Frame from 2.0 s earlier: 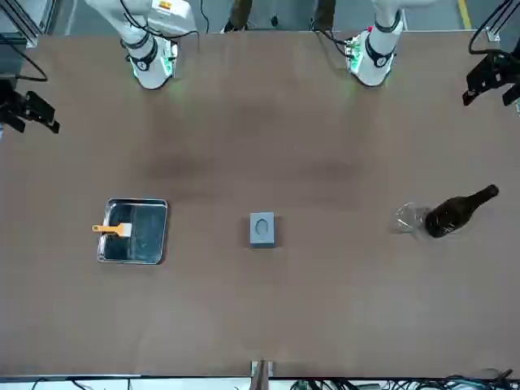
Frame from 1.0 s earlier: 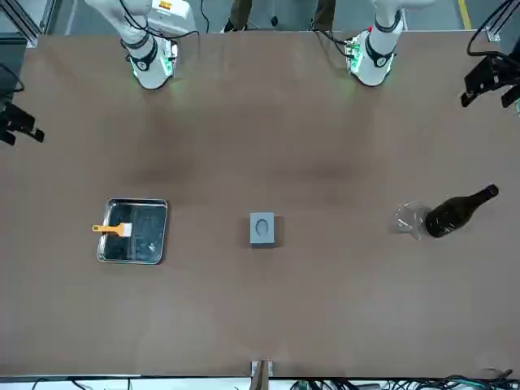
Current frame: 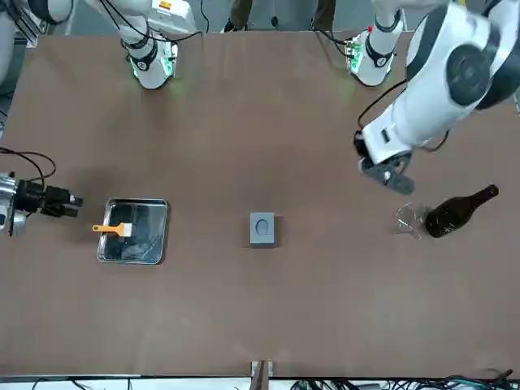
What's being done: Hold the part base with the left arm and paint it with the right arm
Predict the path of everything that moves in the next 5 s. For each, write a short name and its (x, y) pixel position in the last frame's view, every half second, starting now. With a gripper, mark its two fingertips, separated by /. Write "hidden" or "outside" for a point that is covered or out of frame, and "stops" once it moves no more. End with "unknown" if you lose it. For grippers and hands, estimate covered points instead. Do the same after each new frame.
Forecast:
left gripper: (82, 203)/(77, 214) (84, 222)/(81, 230) (93, 225)/(90, 231) (100, 223)/(98, 230) (102, 224)/(99, 229) (102, 224)/(99, 228) (102, 225)/(101, 228) (102, 225)/(102, 228) (101, 224)/(100, 227) (95, 227)/(95, 229) (104, 234)/(104, 237)
right gripper: (359, 151)/(370, 156) (318, 201)/(329, 206) (293, 214)/(303, 223) (278, 217)/(285, 230) (266, 221)/(272, 235) stops

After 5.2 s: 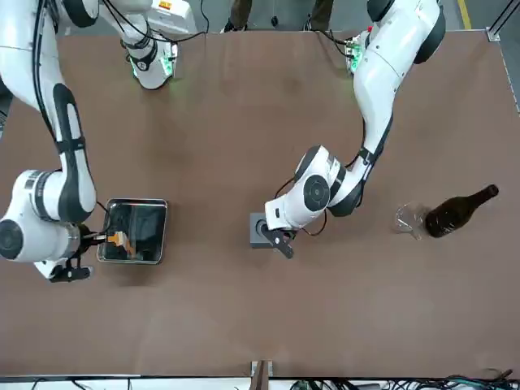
orange-handled paintbrush: (115, 239) (130, 232) (150, 226) (138, 225) (114, 229) (114, 241) (134, 255) (161, 262) (191, 266) (214, 261) (224, 248)
left gripper: (108, 237)/(108, 241) (125, 232)/(125, 235) (147, 225)/(147, 228) (130, 224)/(130, 227) (107, 227)/(107, 230) (103, 233)/(102, 237) (117, 243)/(115, 247) (142, 253)/(139, 258) (175, 258)/(173, 262) (199, 255)/(197, 259) (208, 244)/(207, 248)

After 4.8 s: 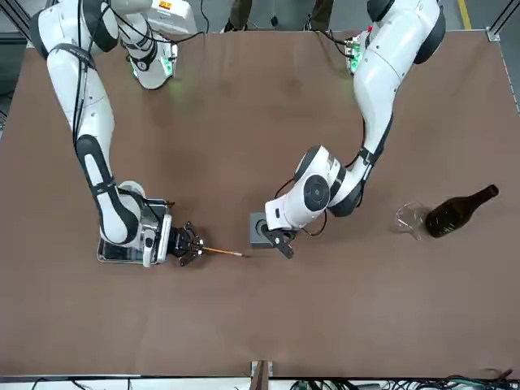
orange-handled paintbrush: (221, 251) (228, 244) (232, 236) (233, 223) (232, 214) (236, 210) (233, 222) (231, 236) (221, 263) (171, 272) (134, 244)
left gripper: (204, 247)/(203, 250) (214, 241)/(213, 244) (220, 232)/(219, 236) (222, 221)/(222, 224) (222, 212)/(222, 215) (222, 208)/(222, 211) (220, 219)/(220, 223) (218, 232)/(217, 236) (205, 255)/(203, 258) (151, 263)/(149, 266) (113, 236)/(111, 240)
right gripper: (264, 223)/(268, 234) (264, 223)/(268, 234) (264, 223)/(268, 234) (264, 223)/(268, 234) (264, 223)/(268, 234) (264, 223)/(268, 234) (264, 223)/(268, 234) (264, 223)/(268, 234) (264, 223)/(268, 234) (264, 223)/(268, 234) (273, 223)/(281, 236)

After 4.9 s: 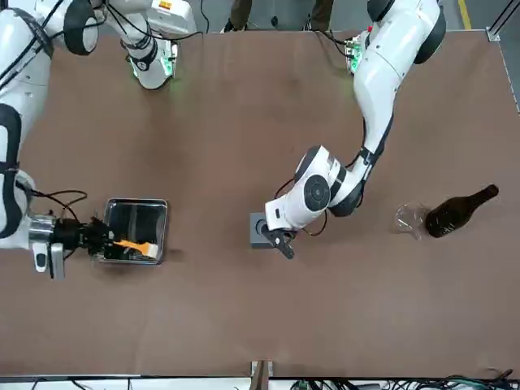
orange-handled paintbrush: (139, 247) (114, 231) (117, 225) (113, 229) stops
left gripper: (117, 240)/(115, 244) (95, 221)/(93, 225) (100, 216)/(98, 220) (96, 219)/(95, 223) (96, 221)/(94, 225) (90, 222)/(86, 227) (80, 222)/(73, 230) (66, 220)/(60, 227) (49, 215)/(46, 220) (54, 189)/(20, 186) (46, 136)/(11, 131)
right gripper: (264, 223)/(270, 236) (306, 223)/(325, 239) (349, 195)/(378, 206) (417, 158)/(454, 163) (463, 121)/(504, 122) (473, 109)/(513, 108) (467, 112)/(506, 112) stops

